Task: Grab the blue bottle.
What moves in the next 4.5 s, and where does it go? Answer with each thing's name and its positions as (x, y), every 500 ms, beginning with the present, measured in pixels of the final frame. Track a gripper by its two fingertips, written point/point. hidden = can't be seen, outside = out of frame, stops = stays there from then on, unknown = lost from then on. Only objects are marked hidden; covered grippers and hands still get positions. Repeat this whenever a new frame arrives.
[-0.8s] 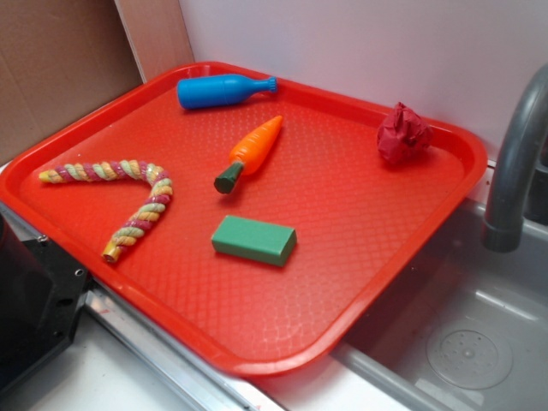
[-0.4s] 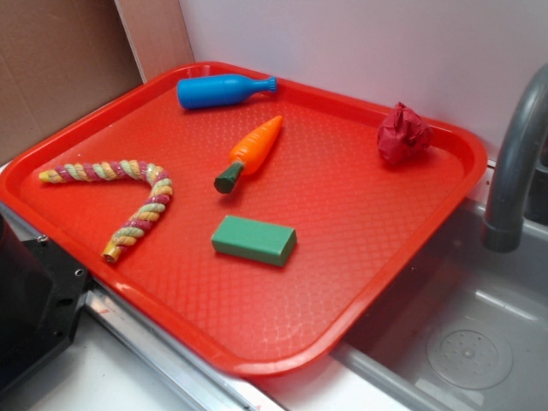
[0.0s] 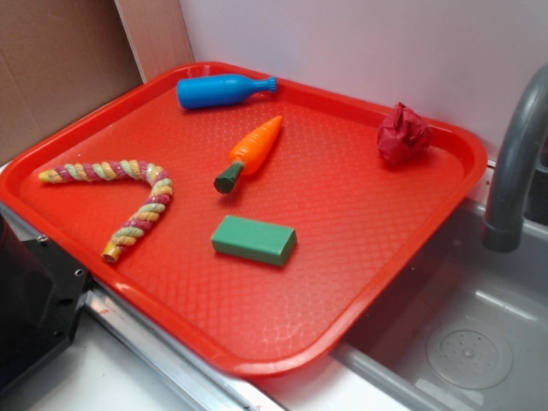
blue plastic bottle: (221, 91) (221, 91) (221, 91) (221, 91) (221, 91) (221, 91) (221, 91) (222, 85) (213, 60) hidden
robot's right gripper: outside outside outside outside (186, 14)/(185, 43) (190, 48)/(204, 75) (194, 61)/(215, 83) (199, 90)/(216, 112) (187, 87)/(210, 107) (148, 2)/(189, 14)

